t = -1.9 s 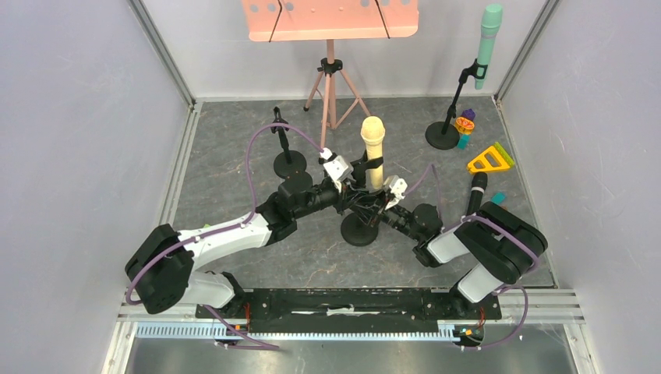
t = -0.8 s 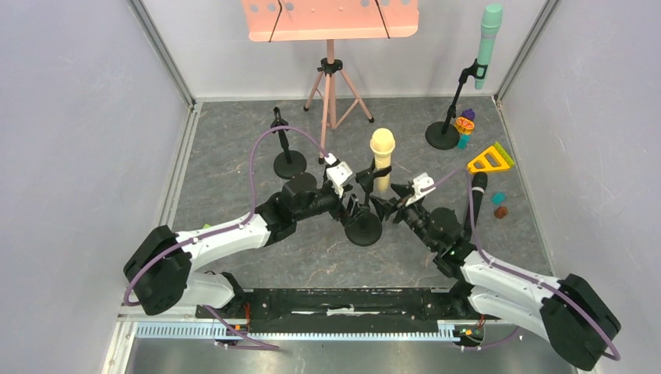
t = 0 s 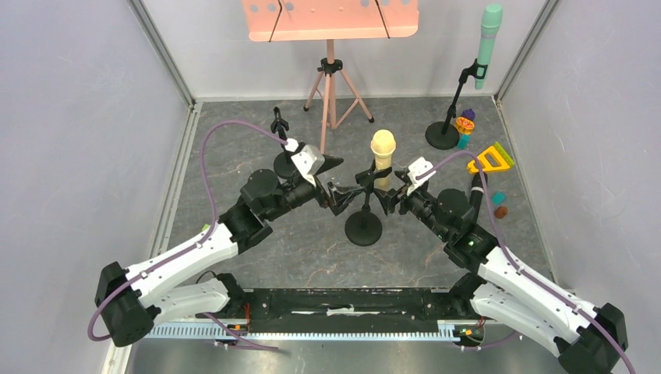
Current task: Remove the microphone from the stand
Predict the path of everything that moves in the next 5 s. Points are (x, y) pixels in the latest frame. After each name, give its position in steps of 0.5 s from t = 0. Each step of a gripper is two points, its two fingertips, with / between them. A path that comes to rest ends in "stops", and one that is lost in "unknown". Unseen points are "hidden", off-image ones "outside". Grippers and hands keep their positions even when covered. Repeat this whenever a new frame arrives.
cream microphone: (383, 156) (383, 156) (383, 155) (383, 153) (382, 151) (382, 149) (384, 148) (382, 154) (378, 163) (373, 172) (372, 173)
robot's left gripper: (345, 161)/(364, 186) (357, 151)/(375, 174) (354, 155)/(370, 174) (357, 158)/(368, 171) (360, 163)/(367, 173) (362, 166)/(367, 173) (366, 169)/(369, 175) (366, 176)/(369, 181) (364, 184)/(367, 189) (361, 191)/(367, 201) (358, 189)/(370, 209)
robot's right gripper: (374, 188)/(394, 172) (384, 176)/(407, 157) (375, 169)/(395, 150) (373, 164)/(393, 147) (371, 172)/(389, 153) (369, 170)/(387, 152) (370, 162)/(391, 146) (366, 169)/(384, 153) (360, 177)/(378, 161) (360, 186)/(379, 171) (356, 182)/(375, 167)

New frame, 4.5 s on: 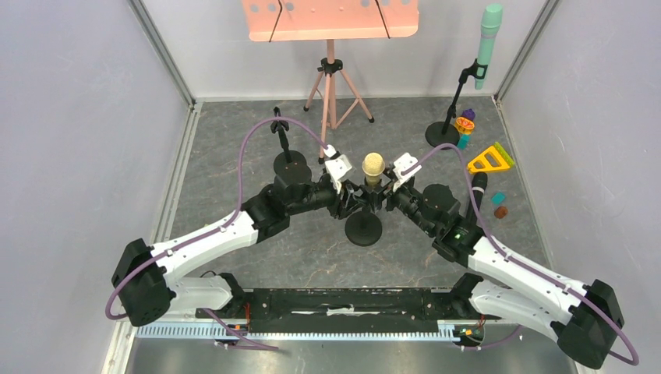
robot's left gripper: (360, 190)/(368, 202) (358, 189)/(370, 209) (363, 196)/(376, 215) (365, 194)/(382, 209) (365, 195)/(375, 205) stops
robot's right gripper: (360, 186)/(379, 170) (356, 182)/(375, 167) (358, 181)/(378, 166) (356, 172)/(374, 158) (359, 171)/(372, 160) (357, 170)/(371, 158) (361, 167)/(377, 156) (369, 162)/(385, 153) stops

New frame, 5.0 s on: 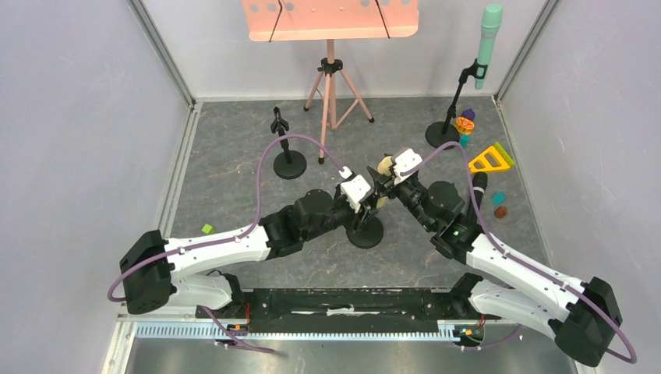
cream microphone: (385, 177) (399, 172) (410, 178) (410, 186) (411, 189) (412, 193) (420, 196) (433, 202) (442, 206) (450, 210) (456, 212)
black round-base microphone stand: (366, 221) (365, 220) (364, 219) (364, 219) (364, 219) (342, 210) (300, 191) (287, 185) stops
robot's left gripper: (368, 198)/(376, 208) (362, 195)/(371, 204) (358, 192)/(377, 213) (356, 201)/(376, 222) (368, 205)/(375, 212) (339, 190)/(345, 194) (292, 169)/(299, 170) (281, 165)/(299, 168) (265, 169)/(293, 170) (278, 173)/(303, 178) (311, 172)/(329, 184)
robot's right gripper: (370, 164)/(385, 153) (389, 152)/(407, 145) (404, 157)/(421, 152) (400, 171)/(416, 167) (403, 172)/(419, 168) (404, 173)/(421, 169) (412, 175)/(427, 172) (426, 177)/(441, 175) (440, 184)/(456, 183) (448, 188)/(464, 188) (457, 191)/(472, 189)

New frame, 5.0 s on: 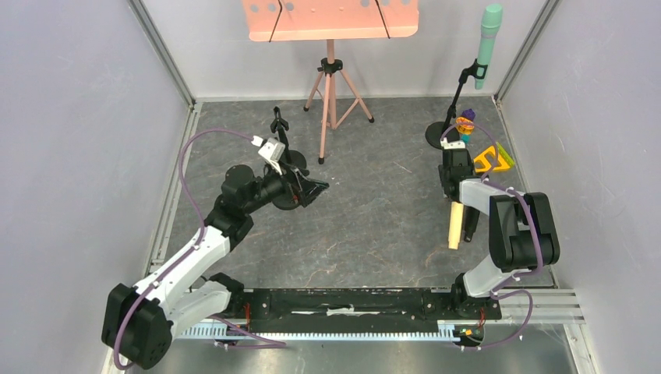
cream microphone: (456, 212) (456, 212) (461, 213) (449, 211) (436, 209) (437, 211) (467, 214) (474, 215) stops
robot's left gripper: (310, 172)/(328, 183) (331, 179)/(346, 194) stops
robot's right gripper: (457, 191)/(472, 189) (457, 191)/(473, 189) (456, 189)/(474, 188) (452, 158)/(474, 160) (427, 148)/(438, 148) (404, 197)/(416, 195) (415, 188)/(431, 186) (437, 142)/(456, 144) (438, 122)/(456, 123) (438, 110)/(455, 110) (444, 107)/(450, 107)

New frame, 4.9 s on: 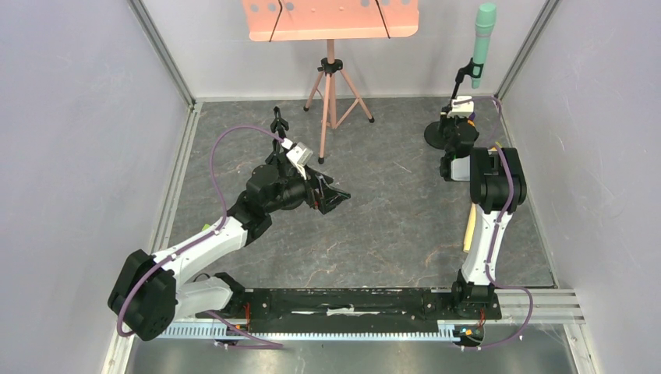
green microphone: (482, 42) (458, 72) (439, 107) (428, 132) (399, 141) (398, 141) (398, 141) (398, 141) (395, 145) (393, 139) (387, 135)
black round-base microphone stand: (448, 115) (424, 144) (404, 176) (393, 200) (377, 206) (377, 207) (377, 207) (377, 207) (374, 209) (374, 208) (369, 208)
robot's left gripper: (334, 180)/(350, 194) (334, 180)/(350, 194) (333, 178)/(350, 193) (349, 183)/(367, 199) (354, 177)/(372, 193) (362, 180)/(380, 197) (368, 185)/(384, 202) (371, 182)/(387, 200) (376, 182)/(389, 196) (382, 185)/(387, 191) (381, 183)/(382, 185)
robot's right gripper: (445, 107)/(451, 107) (434, 120)/(440, 120) (397, 170)/(403, 169) (384, 193)/(390, 191) (368, 200)/(374, 197) (366, 204)/(385, 194) (367, 223)/(385, 211) (382, 224)/(397, 220) (385, 207)/(390, 212) (391, 202)/(394, 210) (385, 211)/(390, 220)

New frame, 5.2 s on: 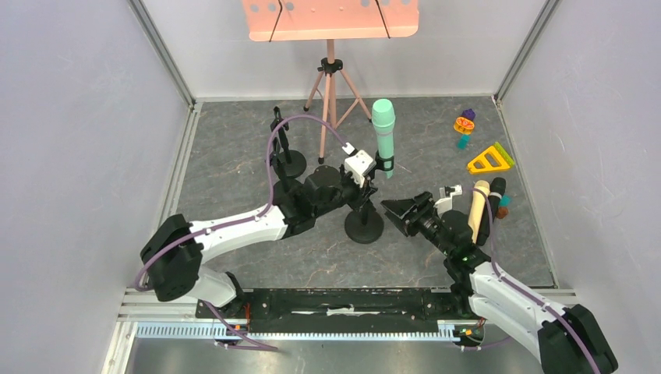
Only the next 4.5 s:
green microphone: (384, 133) (375, 131) (366, 128) (357, 125) stops
black round-base microphone stand: (367, 208) (360, 205) (356, 203) (351, 200) stops
robot's left gripper: (374, 184)/(376, 186) (357, 176)/(359, 178) (354, 176)/(356, 178) stops
robot's right gripper: (382, 202)/(386, 212) (373, 196)/(374, 210) (362, 192)/(361, 206) (356, 194)/(356, 202) (355, 197)/(355, 198) (357, 192)/(355, 199) (357, 193)/(357, 198) stops

